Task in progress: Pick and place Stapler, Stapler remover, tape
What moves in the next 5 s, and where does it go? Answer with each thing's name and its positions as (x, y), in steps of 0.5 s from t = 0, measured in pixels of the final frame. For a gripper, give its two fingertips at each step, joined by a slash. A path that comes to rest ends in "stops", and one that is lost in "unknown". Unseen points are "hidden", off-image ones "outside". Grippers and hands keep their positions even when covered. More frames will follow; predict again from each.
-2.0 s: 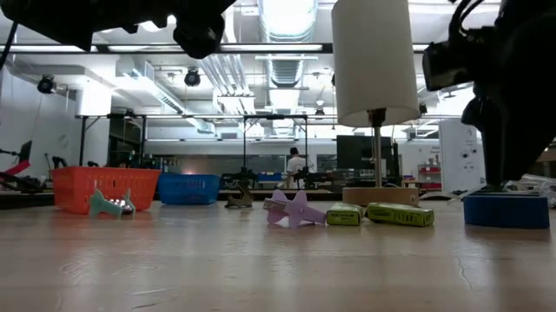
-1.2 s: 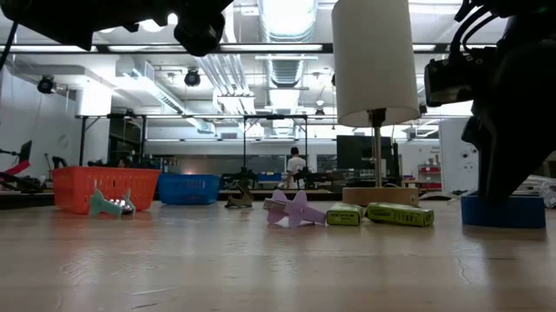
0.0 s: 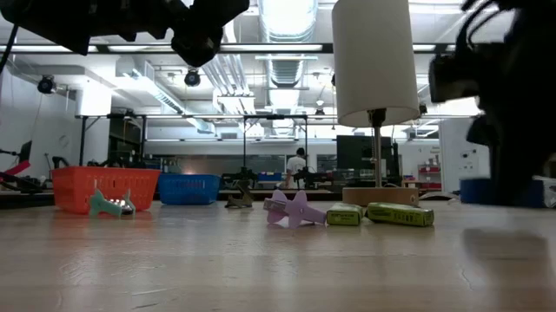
blue tape roll: (502, 192) hidden hidden hidden hidden hidden hidden (220, 52) (196, 109) (196, 152) (194, 179)
robot's left gripper: (244, 4)/outside (253, 21)/(245, 7) outside outside outside outside (269, 3)/outside (224, 69)/(225, 67) (189, 118)/(192, 119) (190, 157)/(193, 156) (185, 183)/(188, 183)
robot's right gripper: (500, 200)/(498, 202) (373, 21)/(370, 29) outside outside outside outside outside (309, 56)/(316, 62) (314, 77)/(321, 80) stops

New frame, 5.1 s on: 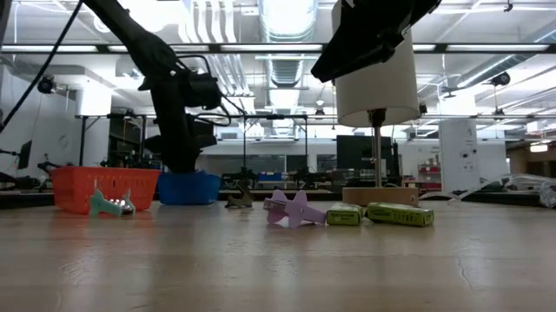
green staple box: (396, 211) (396, 211) (396, 211) (396, 211) (396, 211) (401, 209) (408, 205) (416, 201) (453, 175) hidden hidden
robot's left gripper: (185, 182)/(188, 182) (180, 178)/(187, 179) (189, 150)/(200, 149) (243, 72)/(245, 53) (228, 40)/(216, 12) (235, 29)/outside (232, 24)/outside stops
robot's right gripper: (313, 76)/(320, 80) (316, 81)/(322, 84) (316, 82)/(323, 86) (327, 98)/(333, 100) (357, 135)/(373, 141) (370, 180)/(387, 184) (377, 223)/(394, 222) (396, 214)/(403, 214) (437, 182)/(440, 189) outside outside

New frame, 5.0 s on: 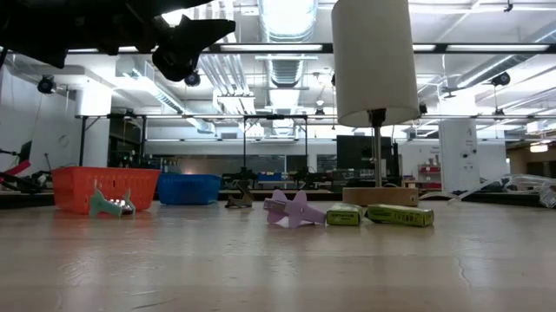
green staple box: (400, 215) (400, 215) (400, 215) (400, 215) (400, 215) (400, 215) (400, 215) (400, 215) (402, 207) (405, 188) (473, 82)
robot's right gripper: outside outside outside outside outside (422, 97)/(425, 116) (382, 185)/(397, 192) (385, 223)/(398, 221) (386, 225)/(395, 224) (397, 212)/(400, 213) (434, 75)/(433, 93)

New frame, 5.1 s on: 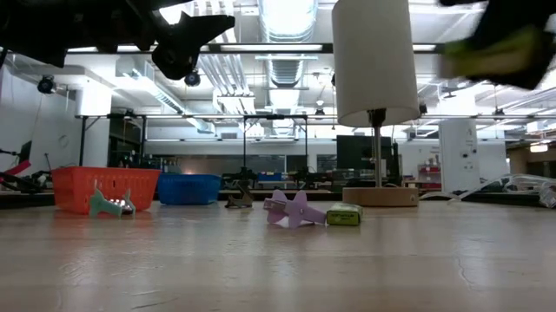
robot's left gripper: (231, 21)/outside (231, 21)/outside (232, 19)/outside (232, 20)/outside (232, 20)/outside (232, 21)/outside (232, 22)/outside (232, 23)/outside (231, 32)/(218, 1) stops
robot's right gripper: (474, 52)/(471, 76) outside outside outside outside outside outside (445, 85)/(438, 107) (352, 166)/(356, 169) (343, 219)/(345, 210) (337, 229)/(337, 220)

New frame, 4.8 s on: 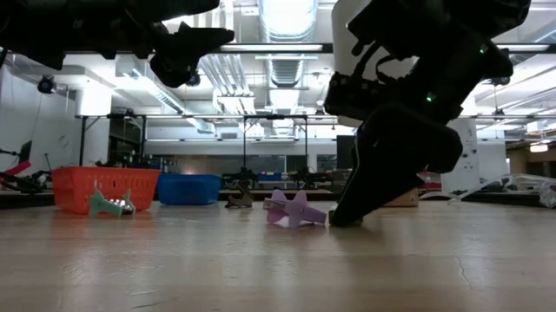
green staple box: (346, 215) (353, 215) (426, 177) hidden hidden hidden hidden hidden hidden hidden hidden
robot's right gripper: (337, 230)/(337, 220) (347, 229)/(344, 224) (418, 180)/(403, 195) outside outside outside outside outside (433, 45)/(401, 70) (321, 130)/(314, 130) (284, 197)/(279, 180)

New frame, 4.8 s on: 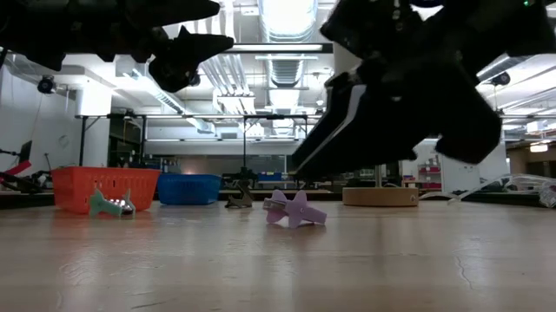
purple staple remover: (294, 210) (294, 210) (294, 210) (292, 211) (288, 179) (290, 25) (289, 21) (288, 18) (287, 21) (287, 24) (288, 27)
robot's left gripper: (230, 42)/(217, 12) (229, 45)/(217, 15) (229, 45)/(217, 15) (229, 45)/(217, 15) (228, 51)/(216, 23) (223, 55)/(205, 28) (268, 71)/(261, 47) (272, 64)/(268, 37) (278, 70)/(276, 47) (278, 62)/(277, 48) (277, 51)/(277, 50)
robot's right gripper: (300, 175)/(294, 163) (298, 214)/(291, 196) (303, 204)/(299, 195) (297, 212)/(295, 208) (283, 172)/(283, 172) (288, 6)/(288, 6) outside outside outside outside (285, 5)/(285, 5)

